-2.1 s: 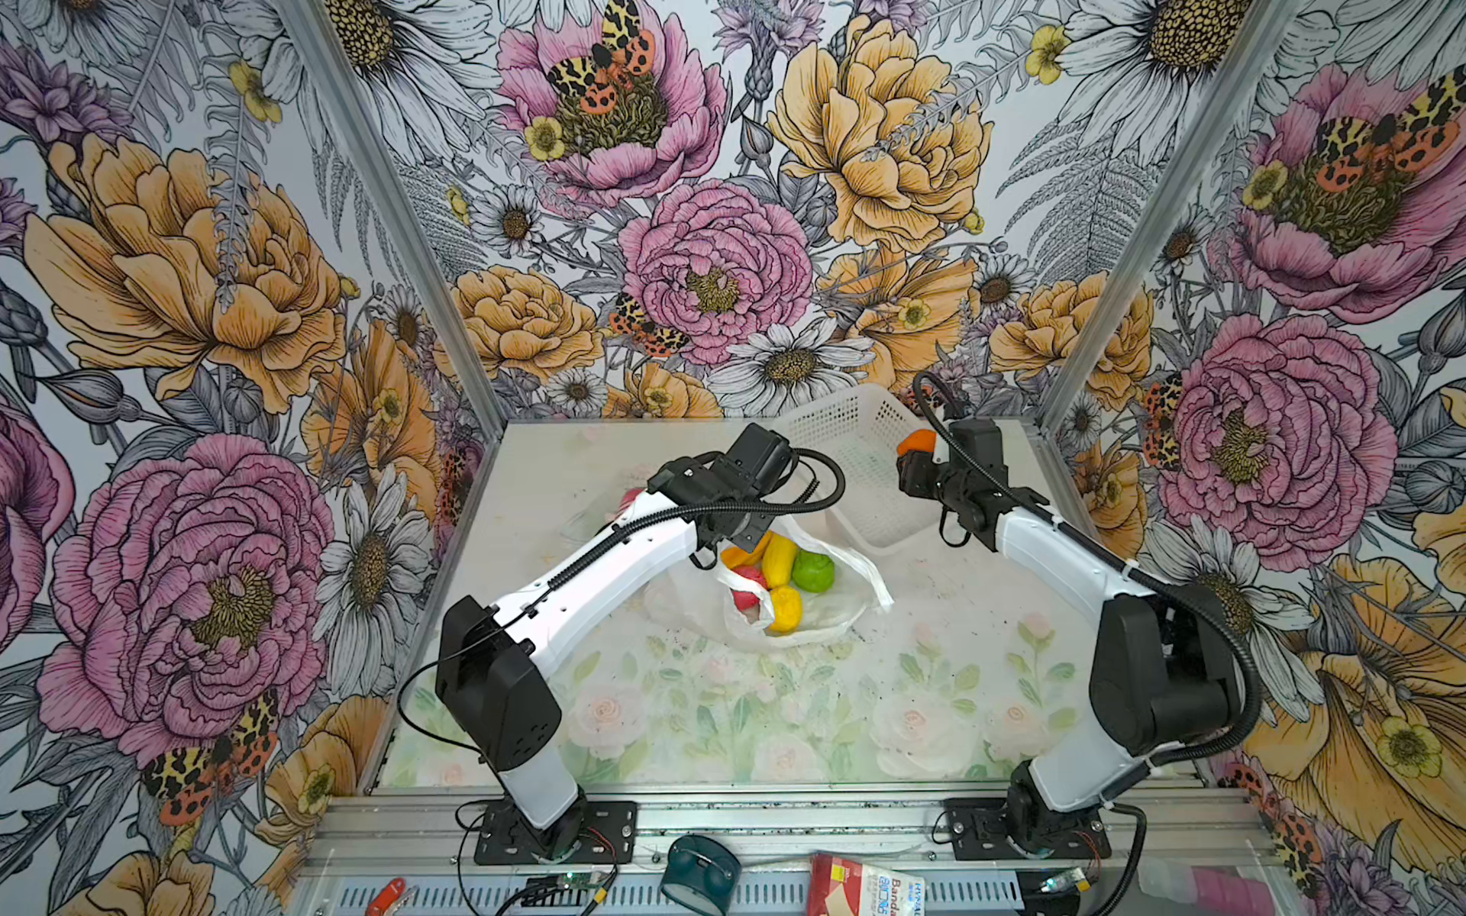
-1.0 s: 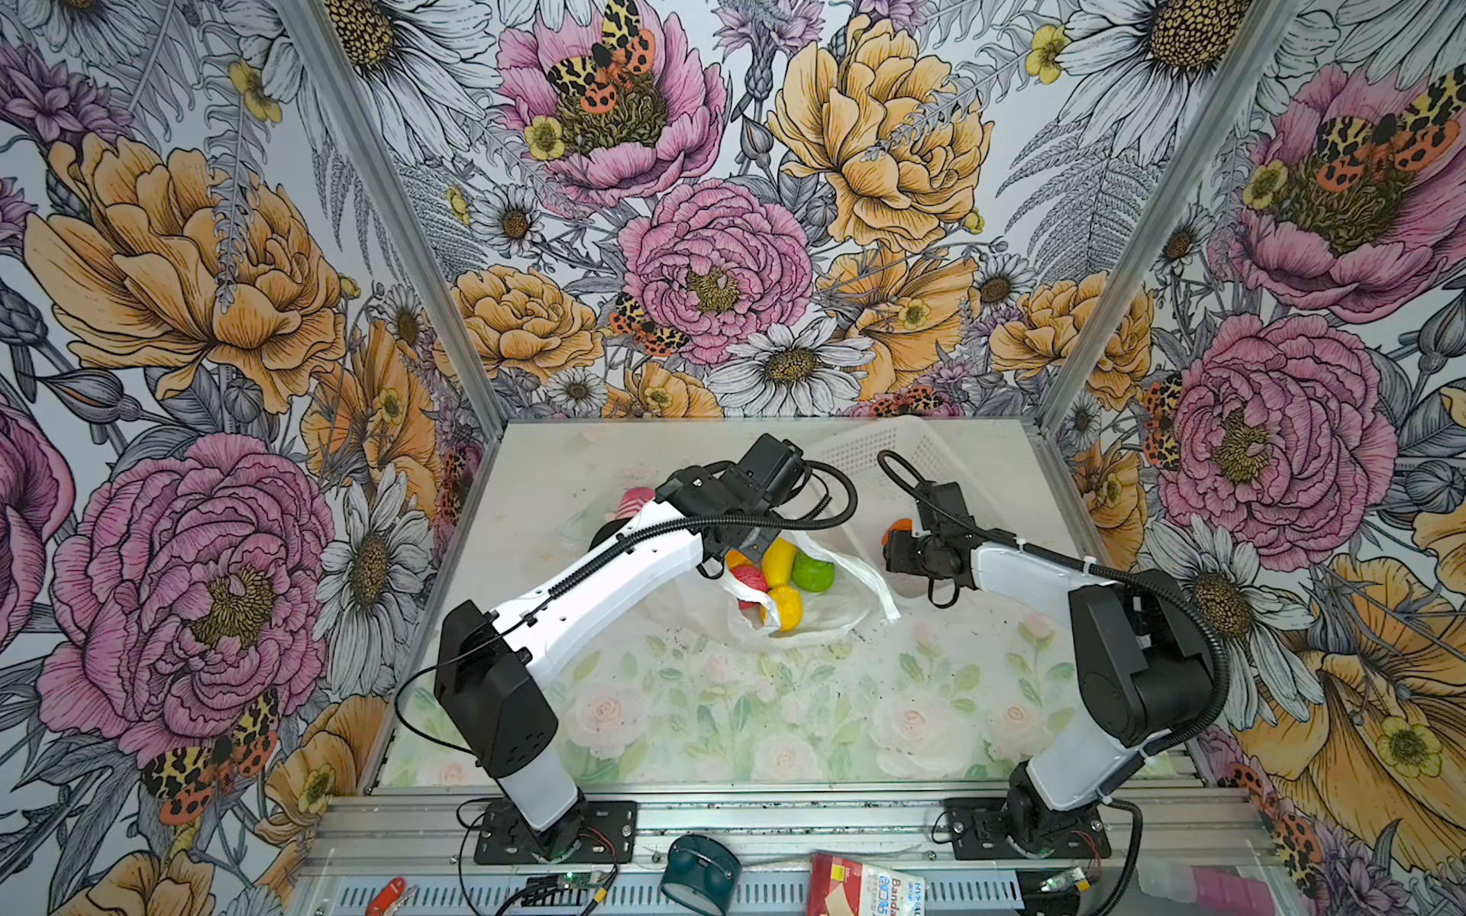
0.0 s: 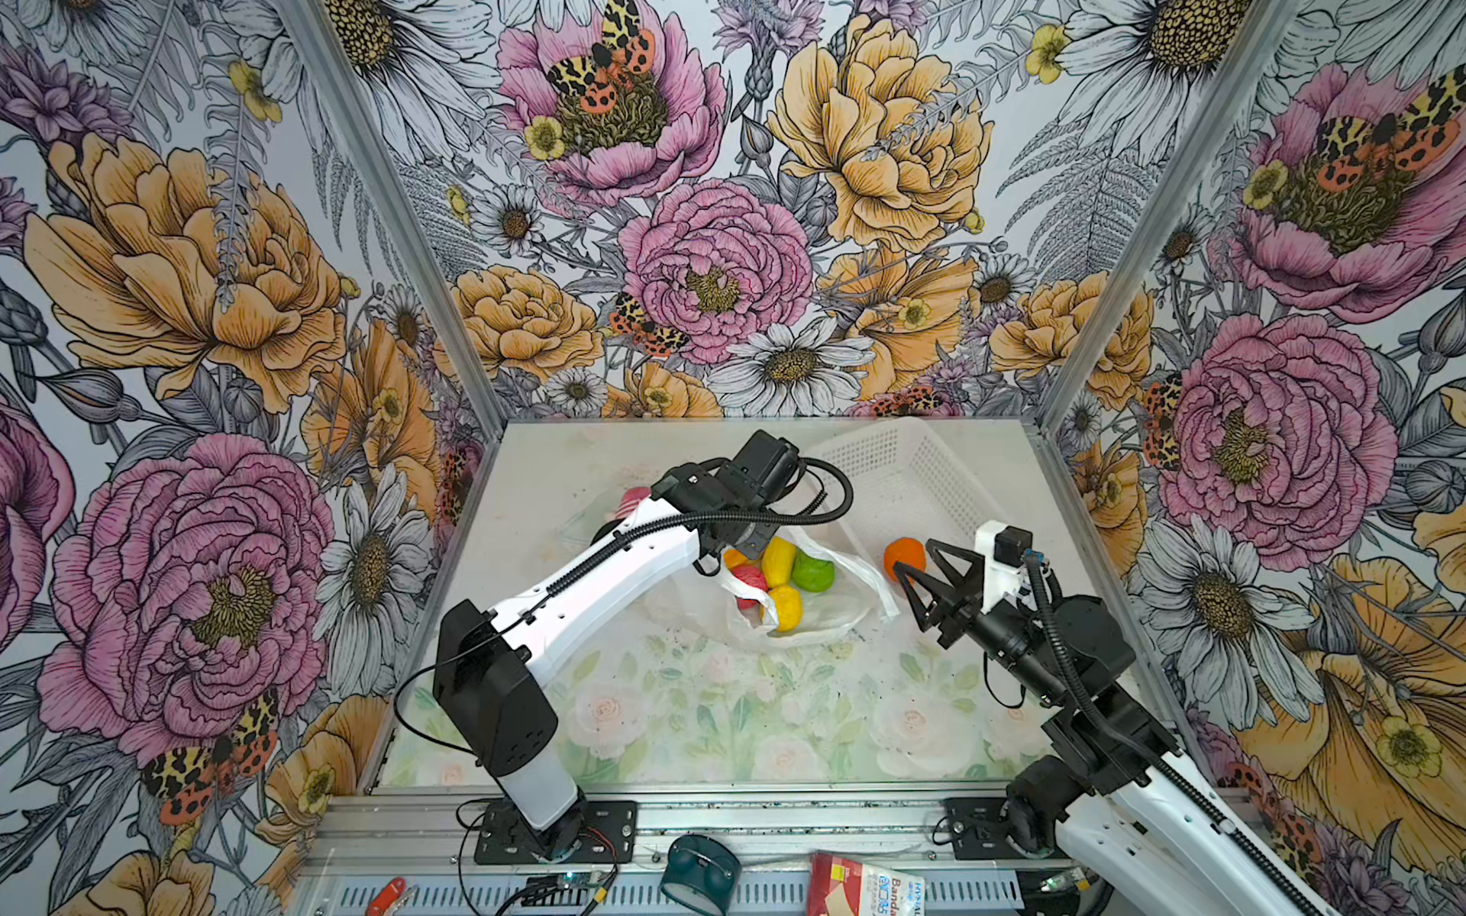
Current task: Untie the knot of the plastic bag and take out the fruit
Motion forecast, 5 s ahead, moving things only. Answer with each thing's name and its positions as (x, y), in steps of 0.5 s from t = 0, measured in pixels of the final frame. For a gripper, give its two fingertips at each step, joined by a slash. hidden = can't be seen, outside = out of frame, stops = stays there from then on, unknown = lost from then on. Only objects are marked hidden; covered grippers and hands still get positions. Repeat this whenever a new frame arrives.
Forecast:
round yellow lemon: (783, 609) (784, 610) (785, 615) (783, 603) (779, 606) (772, 610) (761, 610) (771, 602) (806, 596) (887, 584) (938, 557)
robot's right gripper: (892, 565)/(922, 545) (770, 656)/(779, 637) (781, 615)/(786, 607) (777, 598)/(794, 579) (757, 613)/(784, 578) (764, 626)/(792, 587) (748, 641)/(777, 595) (765, 623)/(781, 599) (788, 612)/(808, 586) (855, 608)/(879, 582) (921, 560)/(952, 554)

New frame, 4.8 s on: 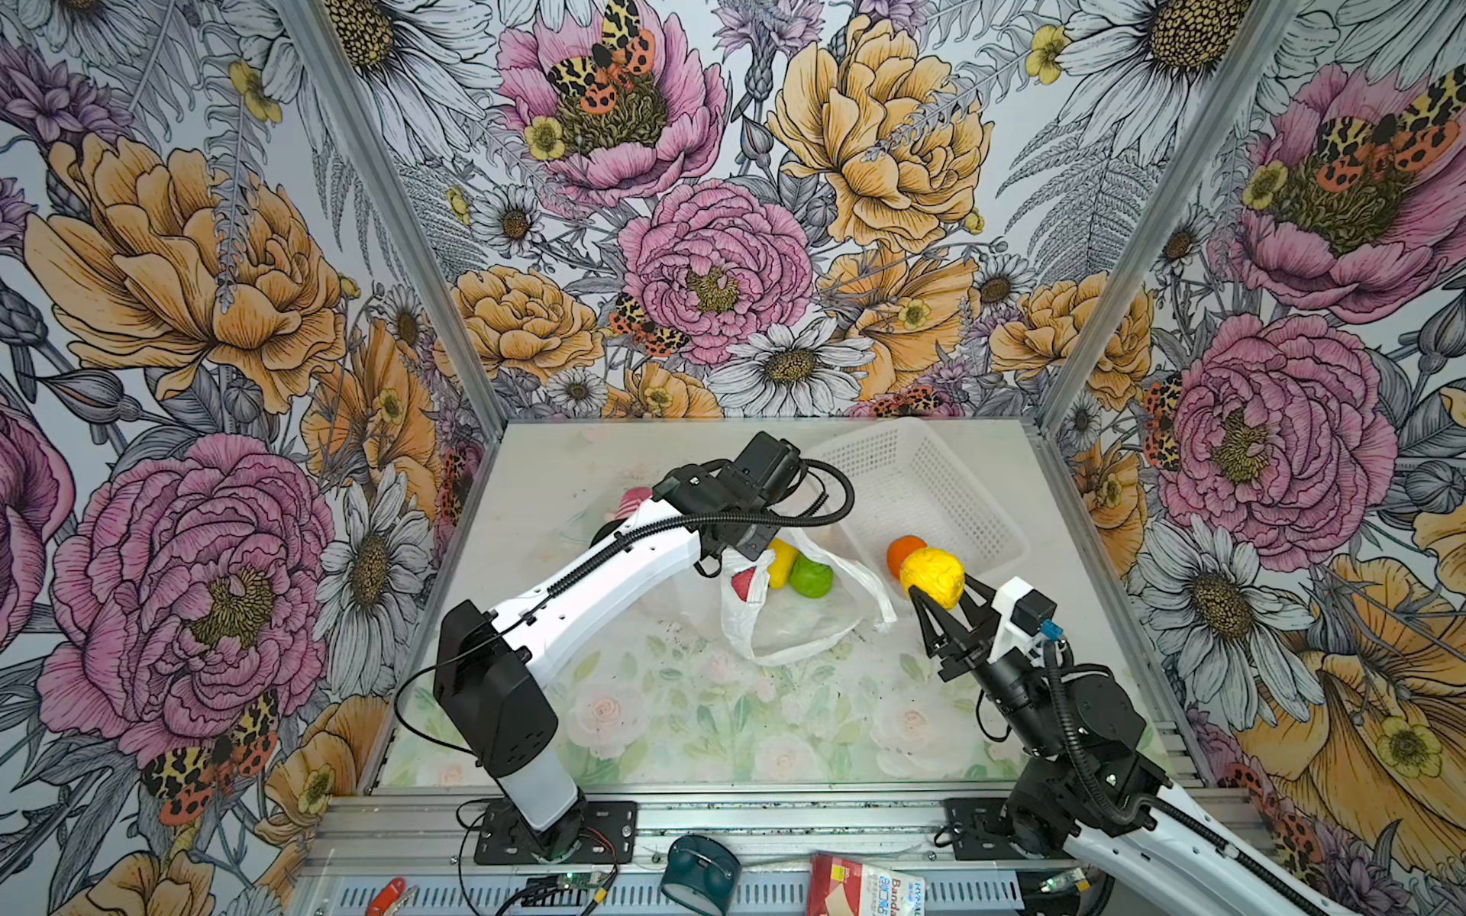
round yellow lemon: (930, 577) (938, 549) (929, 543) (925, 547) (934, 557) (941, 567) stops
robot's right gripper: (912, 587)/(940, 569) (932, 539)/(961, 541) (910, 538)/(937, 543) (901, 538)/(934, 544) (914, 537)/(963, 545) (881, 569)/(917, 549) (817, 641)/(831, 610) (777, 617)/(789, 600) (786, 596)/(803, 578) (787, 587)/(821, 557) (801, 585)/(834, 560)

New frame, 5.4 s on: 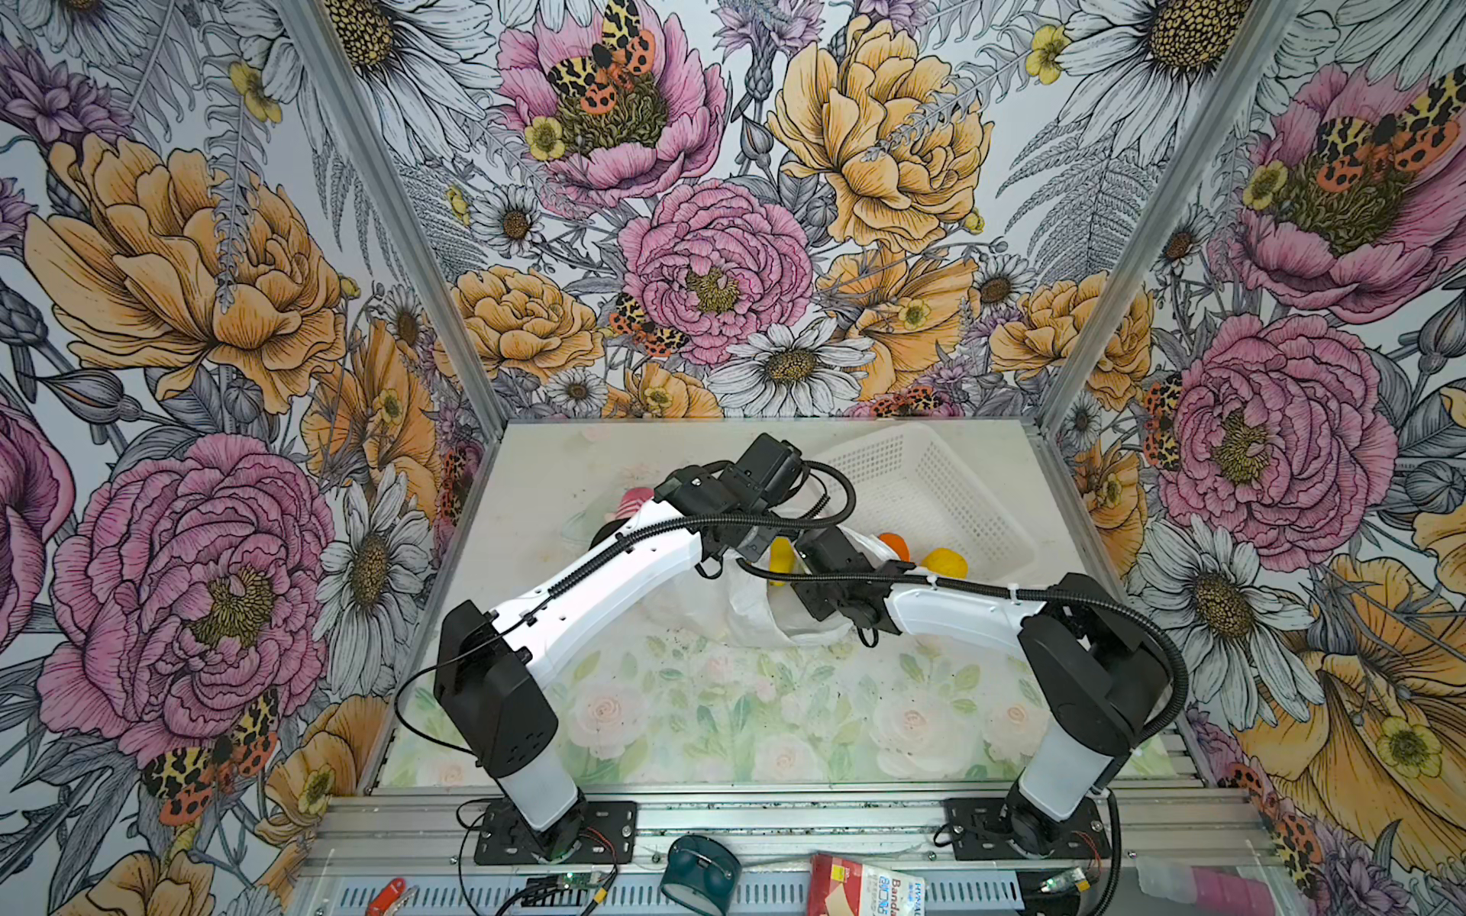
green lime: hidden (820, 589) (879, 568) (956, 551) (978, 549) (944, 532) (937, 523) (931, 504) (915, 483) stops
robot's right gripper: (803, 585)/(830, 565) (804, 601)/(830, 579) (855, 582)/(883, 561) (942, 547)/(978, 547) (962, 545)/(991, 558) (932, 529)/(959, 540) (908, 538)/(949, 549) (928, 543)/(965, 548) (878, 597)/(896, 574) (791, 630)/(797, 617) (785, 599)/(797, 585)

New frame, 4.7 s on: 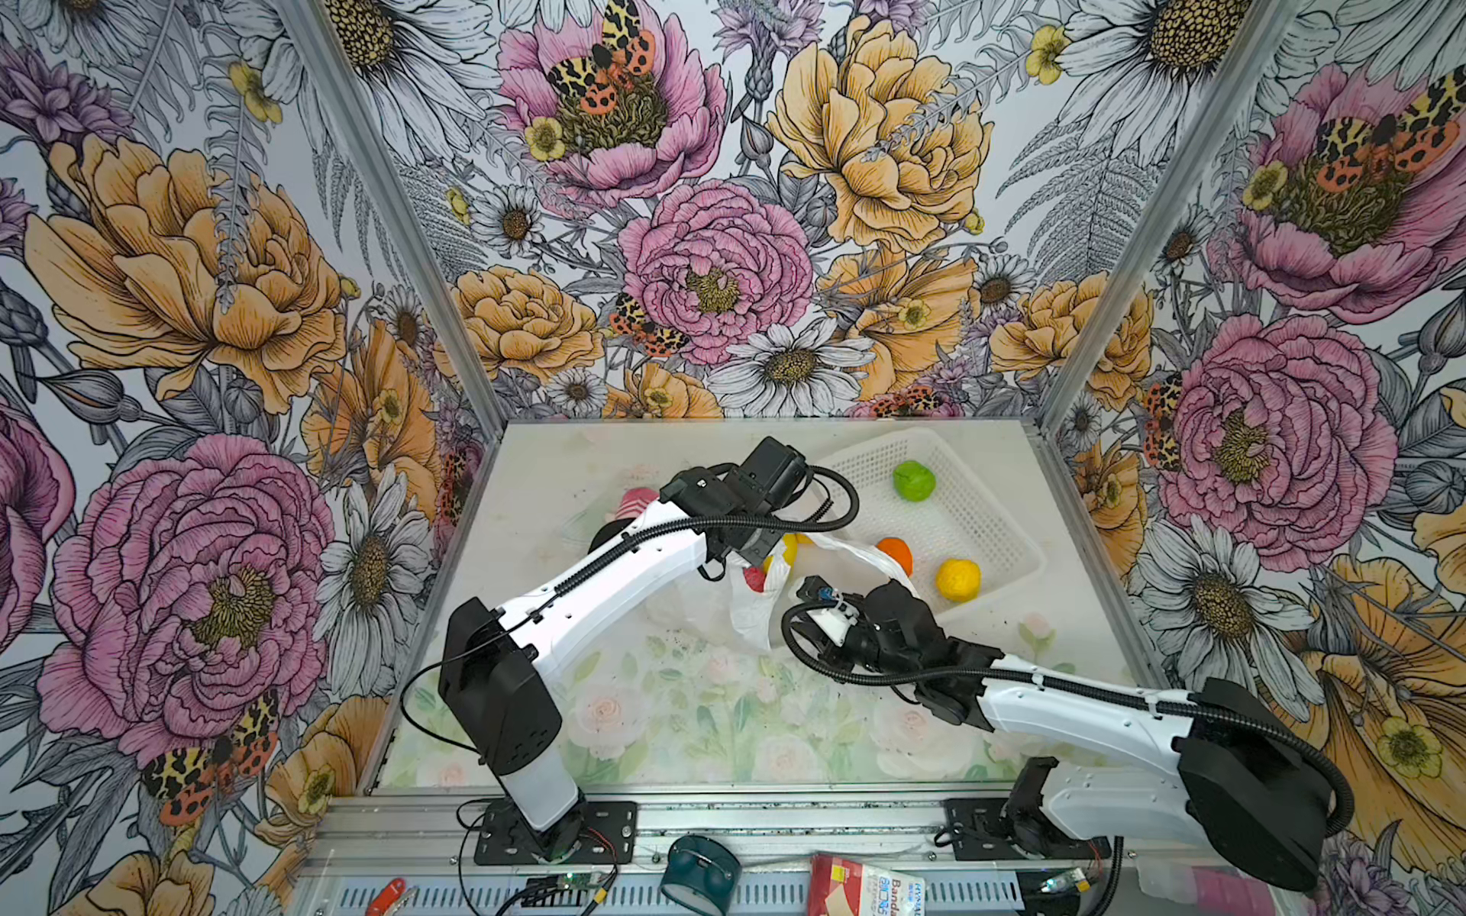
long yellow mango: (790, 547) (790, 552) (780, 552) (786, 554) (814, 574) (837, 557) (866, 540) (974, 520) (969, 483) (939, 508) (909, 534)
white plastic bag: (783, 582) (779, 579) (772, 570) (775, 571) (791, 579) (779, 577) (758, 572) (767, 570) (749, 559) (757, 563) (765, 568)
robot's left gripper: (744, 522)/(745, 523) (743, 521)/(744, 522) (742, 520)/(744, 521) (742, 521)/(744, 521) (761, 521)/(763, 522) (741, 519)/(743, 520) (738, 514)/(739, 515) (765, 514)/(767, 515) (755, 478)/(756, 478) (776, 490)/(778, 490) (776, 489)/(778, 489)
robot's right gripper: (791, 623)/(797, 615) (777, 574)/(807, 553) (764, 573)/(802, 553) (788, 574)/(803, 566) (797, 586)/(808, 578) (838, 571)/(848, 563) (857, 570)/(867, 563) (950, 544)/(963, 545) (953, 500)/(963, 503) (932, 521)/(955, 530) (932, 533)/(966, 544)

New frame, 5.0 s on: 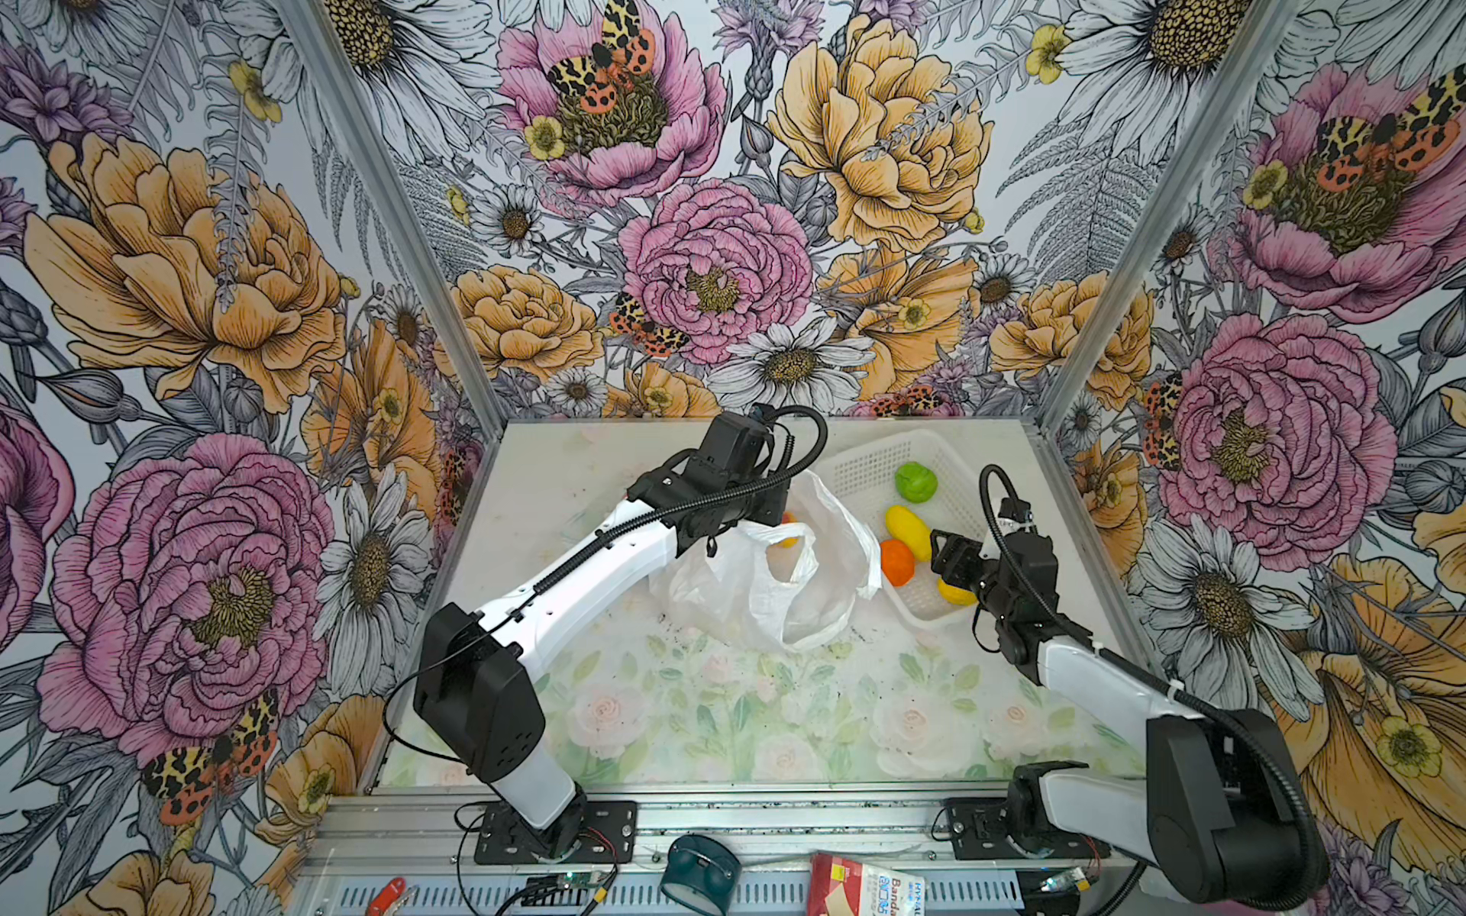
yellow-red peach: (786, 534) (786, 534) (786, 534) (786, 534) (786, 534) (775, 537) (763, 534) (769, 535) (802, 544) (834, 553) (925, 543)
robot's right gripper: (932, 533)/(967, 544) (902, 564)/(920, 548) (820, 606)/(827, 593) (799, 598)/(804, 591) (802, 575)/(803, 574) (786, 564)/(797, 556) (764, 536)/(803, 533) (774, 534)/(793, 535) (787, 539)/(806, 535) (806, 572)/(822, 558) (920, 546)/(942, 543)

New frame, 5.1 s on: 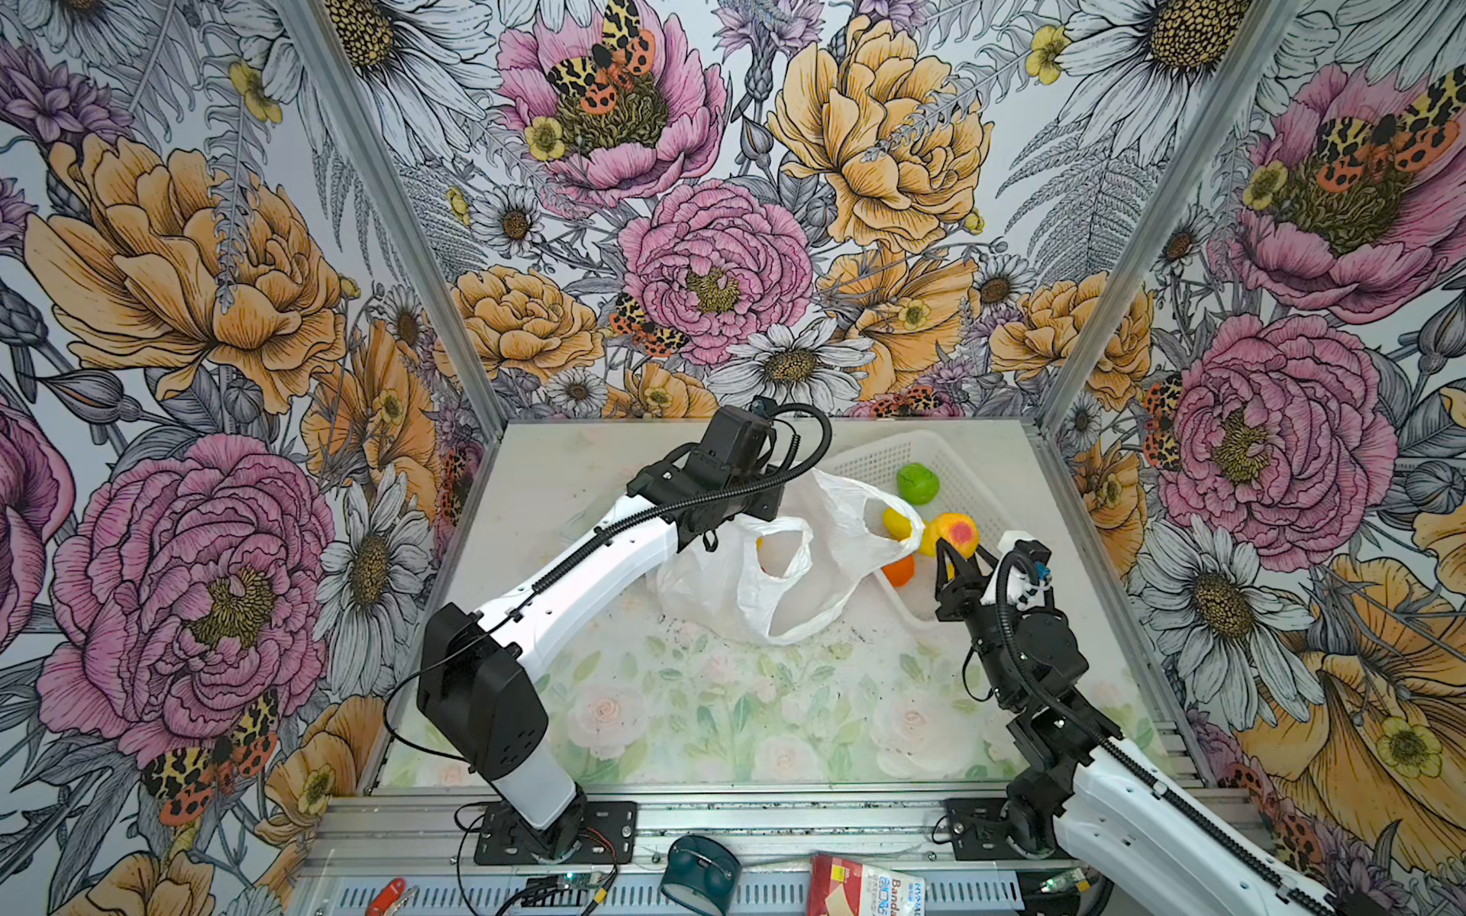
robot's right gripper: (940, 542)/(962, 543) (932, 544)/(953, 551) (929, 539)/(958, 552) (946, 542)/(983, 557) (919, 553)/(944, 547) (820, 597)/(826, 589) (847, 592)/(858, 578) (798, 630)/(800, 625) (797, 597)/(798, 596) (791, 583)/(797, 577) (724, 606)/(747, 579)

